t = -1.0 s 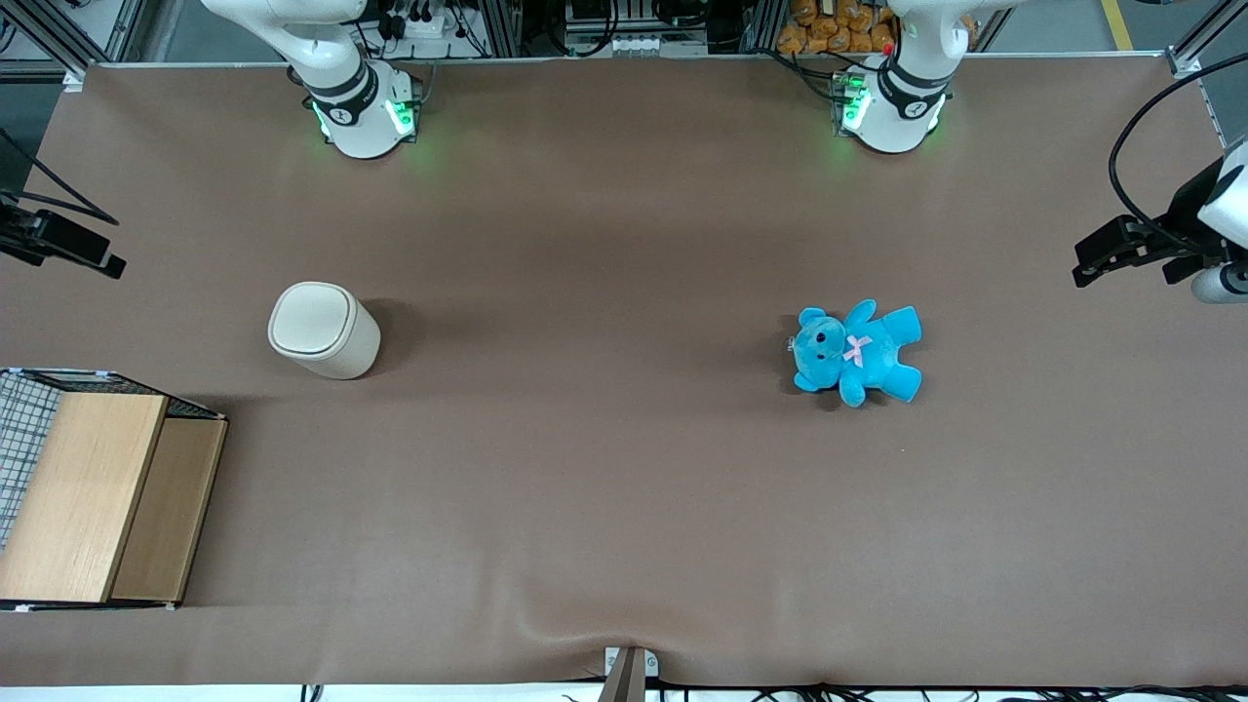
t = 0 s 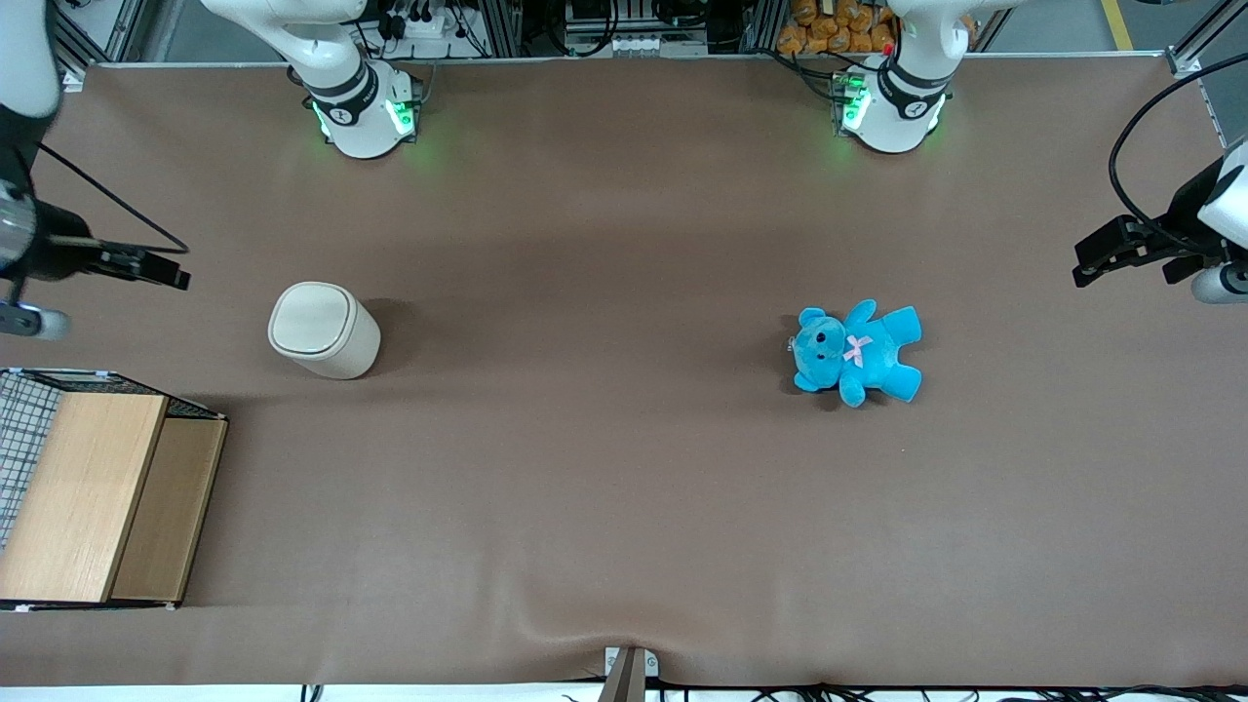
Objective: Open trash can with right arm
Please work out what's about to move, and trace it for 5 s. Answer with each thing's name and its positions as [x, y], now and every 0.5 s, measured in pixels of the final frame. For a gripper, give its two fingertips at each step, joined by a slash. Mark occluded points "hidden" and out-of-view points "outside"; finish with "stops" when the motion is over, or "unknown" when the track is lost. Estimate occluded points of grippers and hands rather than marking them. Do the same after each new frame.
left gripper: [189, 277]/[185, 287] [220, 285]/[218, 292] [257, 291]/[255, 301] [269, 296]/[267, 306] [276, 301]/[275, 311] [281, 304]/[279, 313] [284, 305]/[282, 314] [286, 306]/[283, 315] [284, 305]/[280, 314] [271, 298]/[267, 306] [246, 287]/[242, 297]

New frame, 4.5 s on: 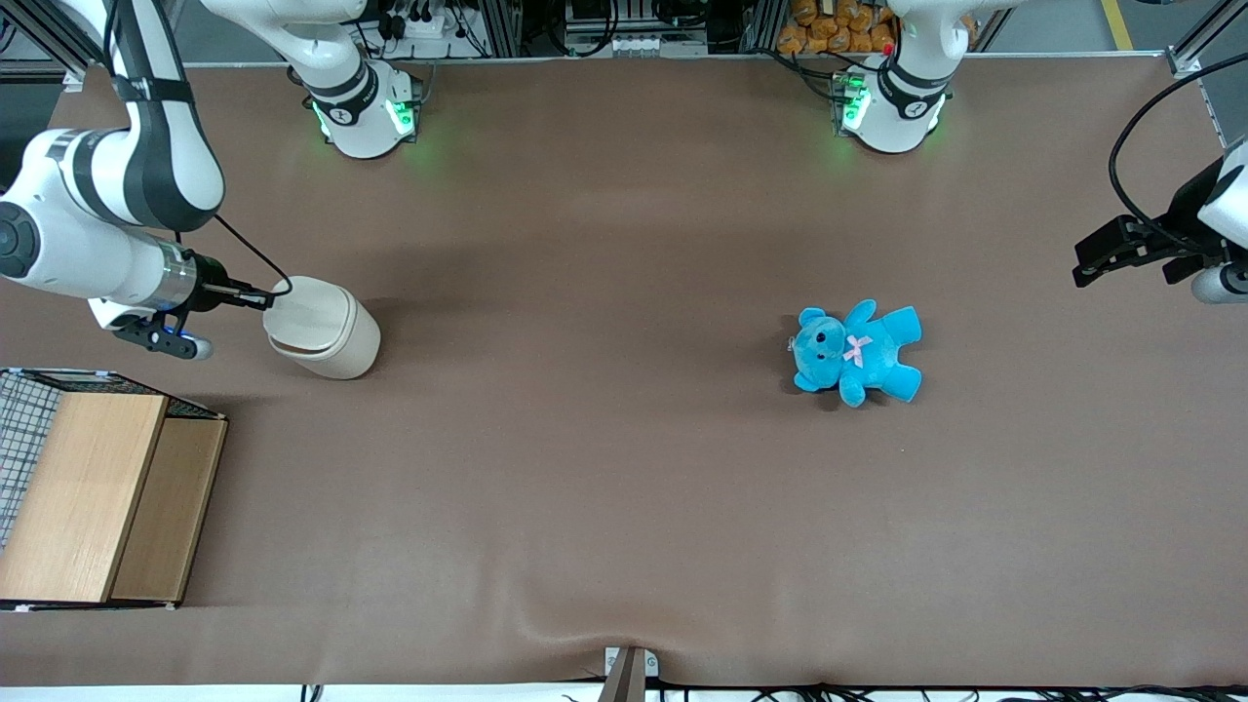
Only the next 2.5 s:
left gripper: [273, 298]/[269, 306] [248, 288]/[244, 297] [222, 278]/[218, 289] [193, 266]/[189, 278] [162, 252]/[157, 265] [131, 239]/[125, 252]

